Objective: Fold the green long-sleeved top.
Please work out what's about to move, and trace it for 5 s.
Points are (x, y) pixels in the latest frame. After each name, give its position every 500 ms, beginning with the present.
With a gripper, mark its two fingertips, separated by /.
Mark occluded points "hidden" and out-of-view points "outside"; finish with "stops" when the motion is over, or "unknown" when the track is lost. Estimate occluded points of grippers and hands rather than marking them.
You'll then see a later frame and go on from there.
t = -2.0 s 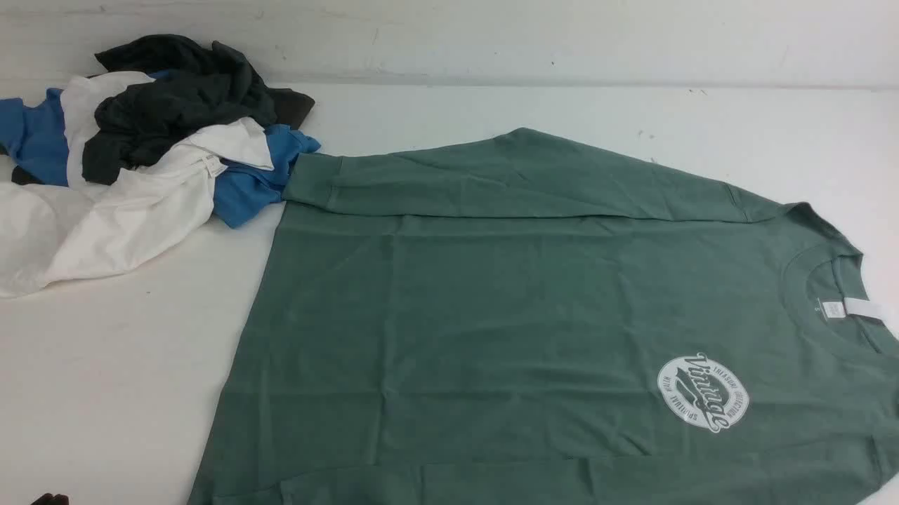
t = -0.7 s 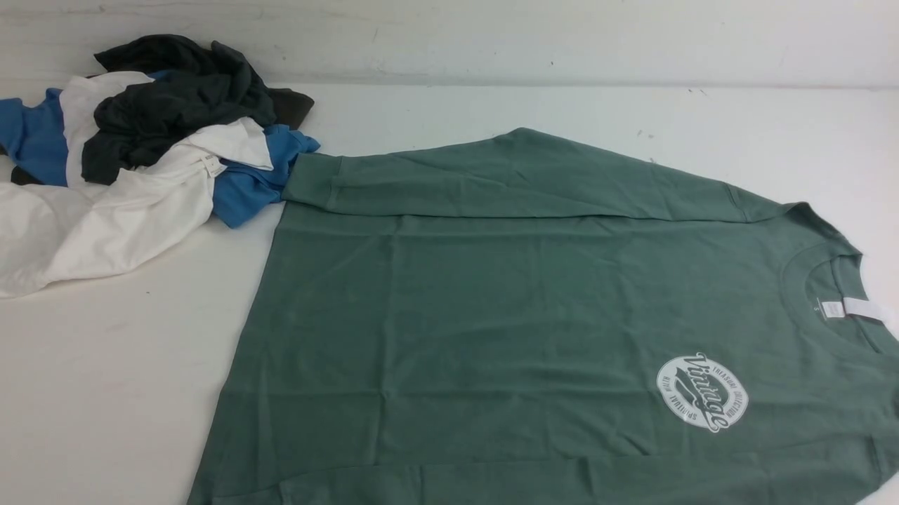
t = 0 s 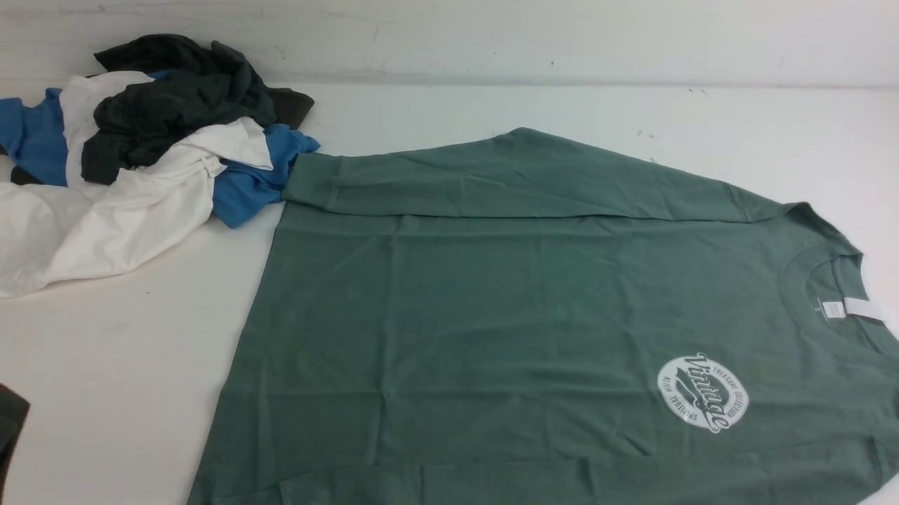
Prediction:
robot's left gripper: (4, 400)/(4, 400) outside outside outside outside outside outside outside (228, 504)/(228, 504) (226, 486)/(235, 490) (208, 500)/outside
robot's right gripper: outside outside outside (670, 390)/(670, 390) outside outside outside outside outside outside outside

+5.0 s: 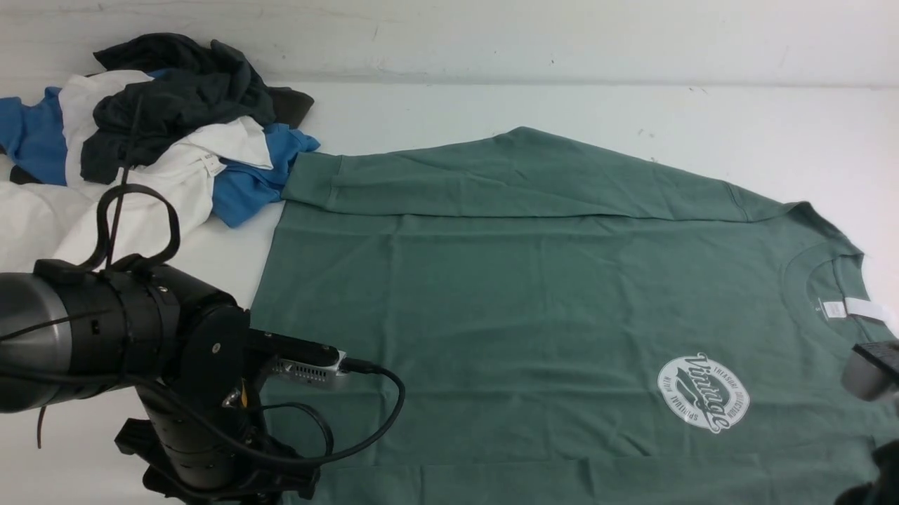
green long-sleeved top: (541, 351) (539, 353) (536, 356) (534, 359) (534, 359) (534, 359) (534, 359) (532, 358) (525, 351) (512, 339) (507, 336)
robot's left gripper: (208, 500)/outside outside outside outside (164, 487)/(219, 498) outside outside outside (188, 433)/(189, 433) (187, 118)/(188, 118) (225, 199)/(225, 200)

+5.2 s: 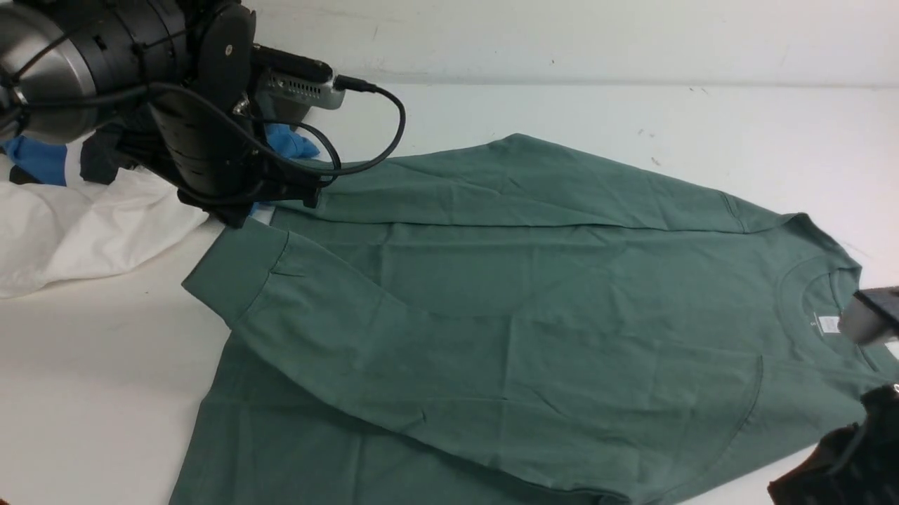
green long-sleeved top: (507, 337) (507, 337) (507, 337) (522, 343) stops
robot's left gripper: (232, 211)/(233, 212) (233, 209)/(234, 209) (233, 210)/(233, 210) (239, 217)/(240, 217) (255, 247)/(256, 247) (259, 256)/(274, 260) (269, 177)/(292, 177) (280, 215)/(304, 214) (287, 215)/(302, 215) (287, 201)/(290, 201) (284, 129)/(287, 129)
robot's right gripper: (785, 495)/(785, 495) (659, 482)/(676, 462) (616, 491)/(641, 460) (680, 480)/(682, 478) outside outside outside/(707, 499) outside/(702, 499) outside/(692, 493) outside/(683, 490) (714, 485)/(726, 474)

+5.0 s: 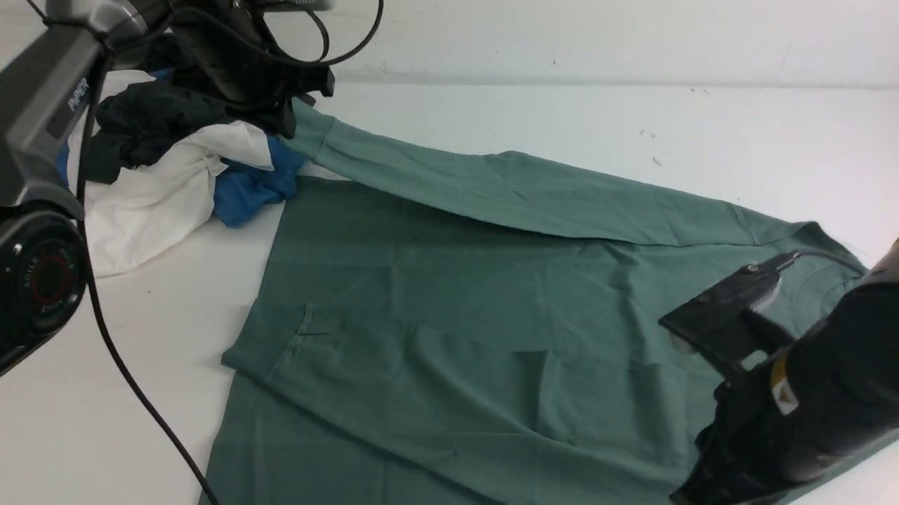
robot's left gripper: (284, 129)/(287, 129) (242, 264)/(245, 264) (209, 344)/(213, 344) (204, 382)/(208, 383) (180, 357)/(221, 363) (246, 356)/(247, 356) (319, 405)/(319, 405) (321, 414)/(321, 414) (321, 425)/(321, 425) (321, 426)/(321, 426) (265, 406)/(265, 406)
robot's right gripper: (714, 485)/(726, 474) (823, 402)/(823, 402) (786, 405)/(786, 405) (784, 406)/(784, 406) (799, 369)/(800, 369) (770, 258)/(770, 258) (552, 159)/(552, 159) (473, 211)/(473, 211) (493, 209)/(493, 209) (535, 188)/(535, 188) (597, 103)/(597, 103)

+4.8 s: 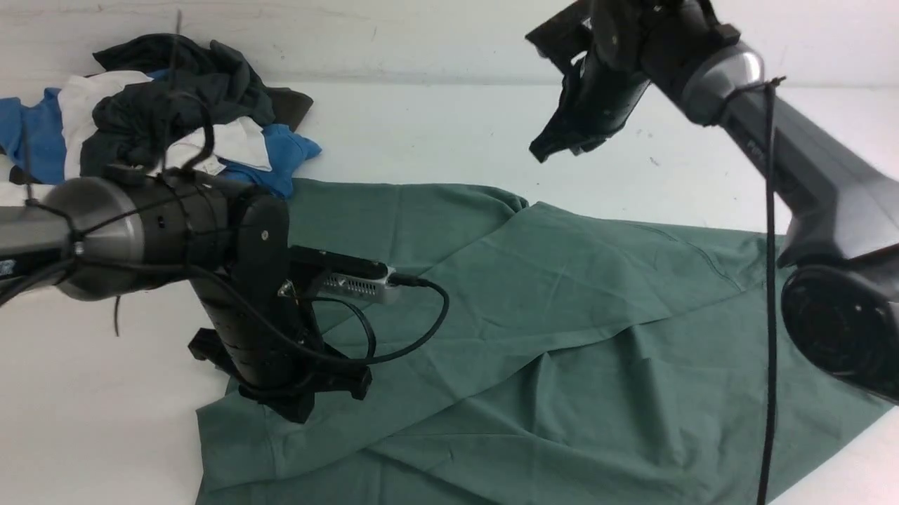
green long-sleeved top: (528, 359) (528, 359) (528, 359) (528, 359) (523, 369) (516, 381) (511, 387) (499, 376) (481, 334) (469, 306) (466, 306)
robot's left gripper: (304, 420)/(304, 420) outside outside outside outside outside outside outside (126, 258)/(130, 258) (162, 214)/(165, 214) (184, 232)/(186, 232)
robot's right gripper: (574, 146)/(574, 146) (701, 146)/(701, 146) (801, 392)/(801, 392) (780, 407)/(780, 407) (734, 493)/(734, 493) outside outside outside (663, 284)/(665, 281) (583, 199)/(585, 196) (543, 208)/(544, 206)

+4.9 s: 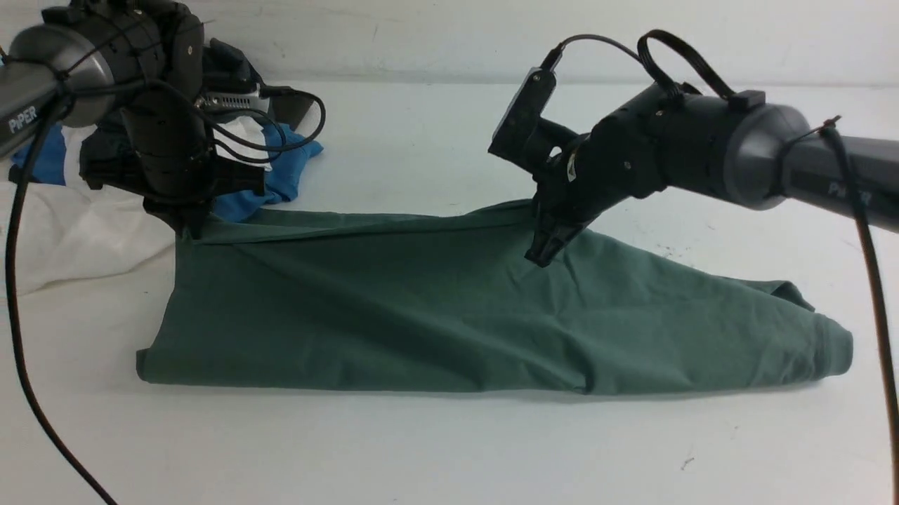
green long-sleeved top: (468, 307) (458, 302) (458, 302) (458, 302) (458, 302) (458, 302) (448, 291) (438, 281) (424, 248) (419, 246) (419, 256)
robot's left gripper: (185, 226)/(187, 226) (184, 208)/(201, 208) (161, 233)/(184, 232) (176, 212)/(205, 207) (185, 232)/(221, 229) (220, 226)/(229, 226) (212, 139)/(215, 139) (219, 135)/(222, 135) (199, 93)/(201, 93) (194, 131)/(196, 131) (139, 140)/(176, 142)
robot's right gripper: (548, 208)/(549, 205) (521, 207)/(526, 199) (527, 215)/(554, 194) (568, 261)/(599, 240) (584, 258)/(615, 242) (578, 250)/(610, 235) (556, 173)/(588, 161) (509, 209)/(536, 202) (530, 155)/(531, 155) (540, 153)/(542, 153) (552, 151)/(585, 145)

